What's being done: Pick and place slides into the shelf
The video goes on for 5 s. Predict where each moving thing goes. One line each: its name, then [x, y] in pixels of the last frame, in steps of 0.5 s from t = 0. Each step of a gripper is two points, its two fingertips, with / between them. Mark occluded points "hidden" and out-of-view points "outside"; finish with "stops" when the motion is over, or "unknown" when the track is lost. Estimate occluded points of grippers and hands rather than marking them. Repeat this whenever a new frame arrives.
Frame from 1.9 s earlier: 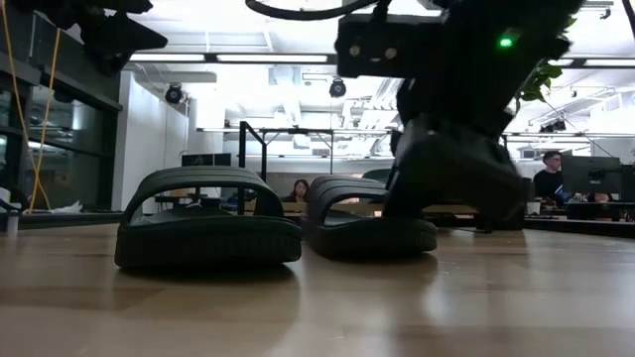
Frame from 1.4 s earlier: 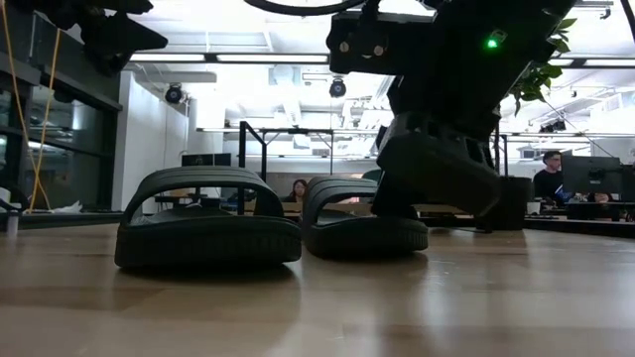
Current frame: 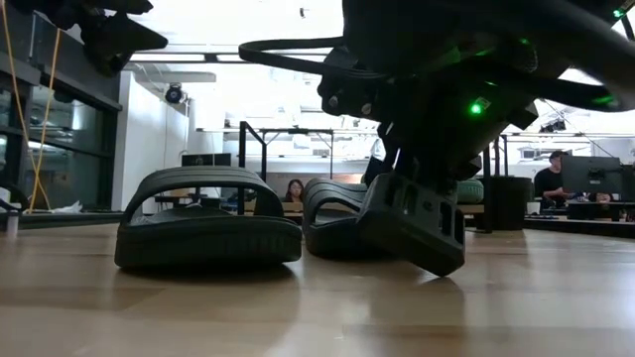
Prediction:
black slide sandal: [365, 219] [365, 219] [362, 211] [356, 185] [349, 131] [351, 129] [353, 128] [354, 126] [340, 141] [326, 156] [329, 160]
robot's left gripper: [167, 42]/[155, 15] [167, 42]/[155, 15] [167, 42]/[155, 15] [162, 53]/[149, 26] [168, 53]/[158, 32] [177, 16]/outside outside [206, 44]/[206, 33] [210, 63]/[209, 53] stops
robot's right gripper: [366, 223]/[371, 210] [371, 221]/[371, 220] [369, 177]/[369, 177] [371, 160]/[371, 160] [365, 105]/[365, 105] [357, 83]/[357, 83] [357, 89]/[357, 89] [361, 99]/[361, 99] [337, 115]/[337, 115] [330, 128]/[330, 128] [335, 133]/[335, 133]

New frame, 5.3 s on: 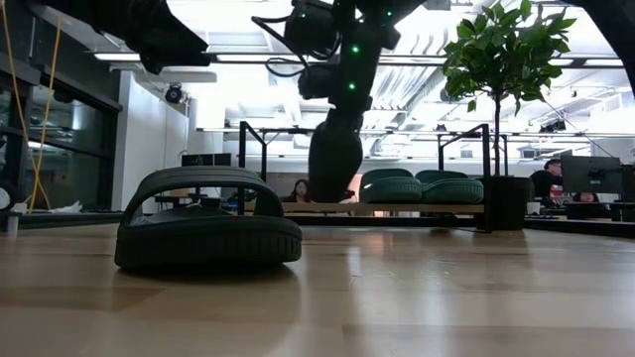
black slide sandal: [335, 163] [343, 165] [339, 170] [338, 175] [338, 179] [338, 184] stops
robot's left gripper: [210, 63]/[209, 53] [210, 63]/[209, 53] [210, 63]/[209, 53] [210, 63]/[209, 52] [210, 63]/[209, 53] [210, 63]/[209, 53] [210, 62]/[208, 50] [209, 57]/[204, 42] [190, 77]/[183, 59] [184, 95]/[171, 72] [175, 111]/[156, 82]
robot's right gripper: [343, 136]/[343, 136] [349, 138]/[349, 138] [346, 146]/[346, 146] [344, 151]/[344, 151] [345, 161]/[345, 161] [342, 167]/[346, 159] [336, 165]/[341, 156] [297, 153]/[303, 147] [281, 148]/[290, 147] [272, 135]/[281, 140] [249, 98]/[260, 109]

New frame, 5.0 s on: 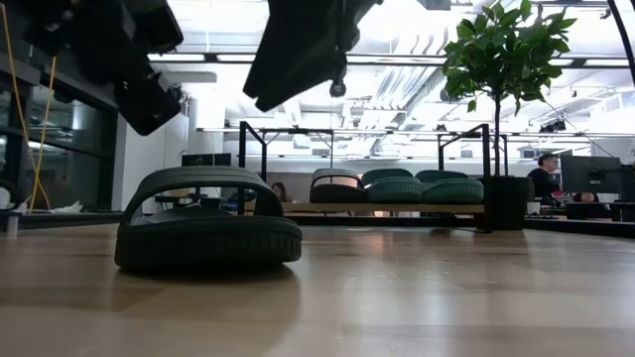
black slide sandal: [207, 221] [207, 221] [209, 221] [211, 221] [213, 221] [218, 221] [221, 219] [221, 202] [223, 139] [221, 48] [208, 41]
robot's left gripper: [175, 111]/[156, 82] [156, 145]/[126, 114] [164, 174]/[135, 145] [174, 187]/[150, 164] [181, 193]/[157, 170] [185, 194]/[157, 168] [175, 185]/[169, 180] [182, 170]/[182, 170] [177, 106]/[176, 105] [164, 9]/[162, 6] outside
robot's right gripper: [249, 98]/[260, 109] [254, 66]/[268, 84] [230, 88]/[249, 110] [218, 91]/[237, 117] [215, 89]/[235, 115] [214, 88]/[234, 114] [214, 88]/[234, 114] [206, 68]/[222, 84] outside outside outside

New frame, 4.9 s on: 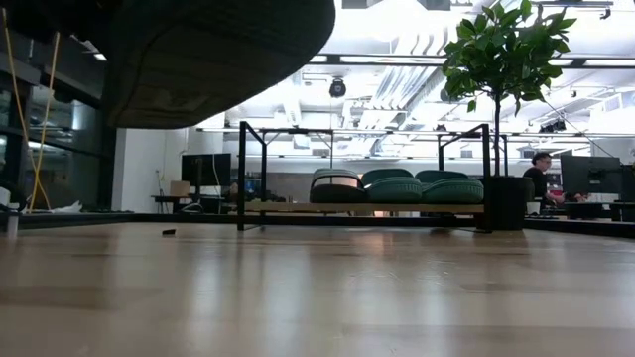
black slide sandal: [211, 42] [193, 36] [175, 33] [159, 38] [149, 30] [181, 33] [213, 32] [246, 32] [273, 62] [292, 95] [286, 121]
robot's left gripper: [152, 1]/outside outside outside outside outside [186, 24]/outside [178, 15]/outside [164, 10]/outside [167, 13]/outside stops
robot's right gripper: outside outside [216, 44]/[226, 25] [213, 34]/[214, 33] outside outside [258, 8]/[258, 8] [276, 9]/[276, 9] [298, 61]/[298, 61] [316, 89]/[316, 89] [307, 106]/[307, 106]

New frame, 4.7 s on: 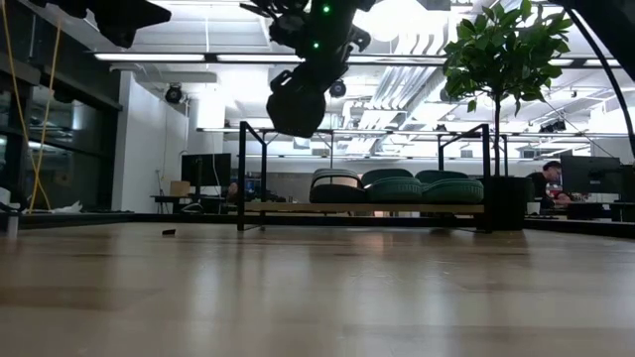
black slide sandal: [296, 105] [280, 132] [283, 157] [283, 163] [282, 172] [282, 179] [282, 182] [281, 182] stops
robot's right gripper: [316, 95]/[316, 95] [301, 122]/[301, 122] [303, 145]/[303, 145] [302, 153]/[302, 153] [302, 155]/[302, 155] [302, 173]/[302, 173] [302, 176]/[302, 175] [293, 182]/[301, 174] [292, 171]/[302, 158] [298, 169]/[309, 157] [301, 181]/[311, 170]

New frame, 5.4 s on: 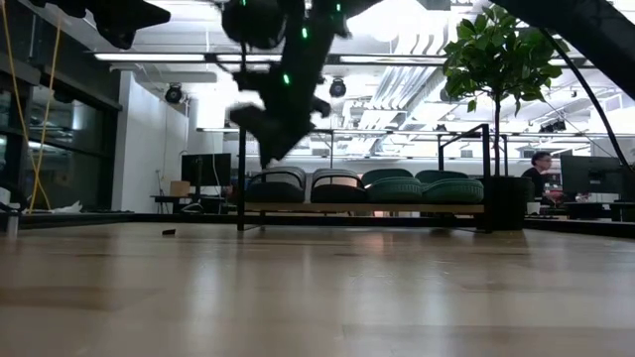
robot's left gripper: [169, 16]/outside [168, 15]/outside [142, 18]/outside outside outside outside [155, 1]/outside [154, 2]/outside [167, 14]/outside [169, 27]/[157, 5] [159, 44]/[148, 25]
robot's right gripper: [266, 167]/[279, 161] [209, 106]/[225, 108] [172, 81]/[191, 95] outside/[196, 1] outside outside outside outside outside outside outside

